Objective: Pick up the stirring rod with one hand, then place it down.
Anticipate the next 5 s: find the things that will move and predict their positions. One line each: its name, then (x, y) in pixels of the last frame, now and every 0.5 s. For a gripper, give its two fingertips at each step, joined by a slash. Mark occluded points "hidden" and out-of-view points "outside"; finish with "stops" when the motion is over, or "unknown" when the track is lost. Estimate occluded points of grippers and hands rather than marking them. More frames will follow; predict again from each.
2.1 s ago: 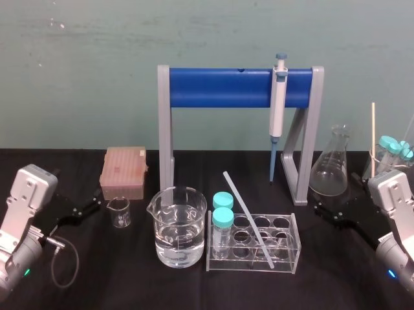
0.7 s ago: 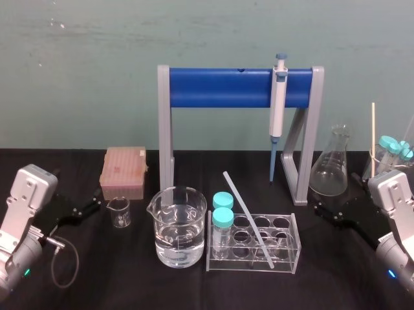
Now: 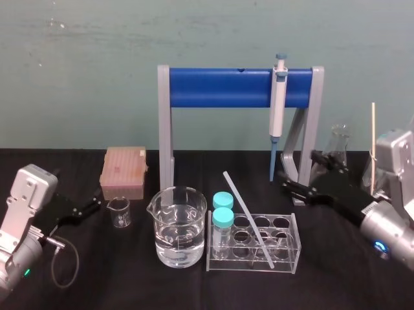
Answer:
translucent white stirring rod: (249, 220) (249, 220) (249, 220) (249, 220) (249, 220) (249, 220) (250, 220) (253, 200) (271, 167) (293, 125) (294, 128)
robot's right gripper: (278, 172)/(309, 153) (232, 186)/(258, 163) (216, 190)/(241, 166) (208, 196)/(231, 173) (209, 196)/(231, 173) (214, 190)/(226, 178) (222, 185)/(224, 183) (229, 161)/(231, 159) (260, 122)/(262, 120) (288, 77)/(291, 75) (288, 82)/(290, 80)

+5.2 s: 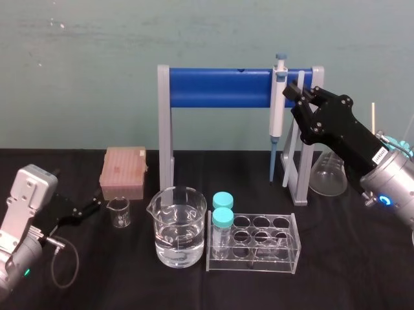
translucent white stirring rod: (294, 129) (293, 130) (291, 131) (290, 132) (289, 134) (286, 136) (286, 137) (281, 151) (268, 181) (260, 193) (255, 206)
robot's right gripper: (287, 84)/(290, 82) (285, 86)/(287, 83) (282, 87)/(285, 85) (281, 89)/(284, 87) (280, 90)/(283, 87) (278, 92)/(280, 89) (277, 94)/(279, 92) (272, 102)/(275, 99) (256, 142)/(258, 139) (245, 155)/(248, 153) (239, 170)/(241, 168)

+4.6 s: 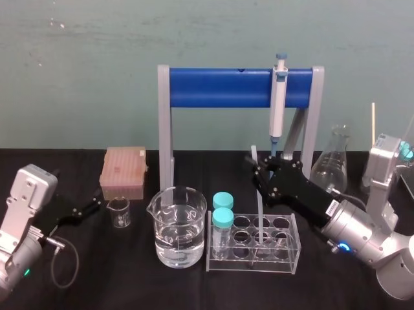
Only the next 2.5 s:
translucent white stirring rod: (259, 195) (254, 209) (253, 212) (252, 214) (250, 220) (249, 221)
robot's right gripper: (244, 157)/(246, 155) (238, 172)/(241, 170) (237, 177)/(239, 174) (233, 178)/(240, 171) (226, 183)/(245, 165) (267, 150)/(299, 135)

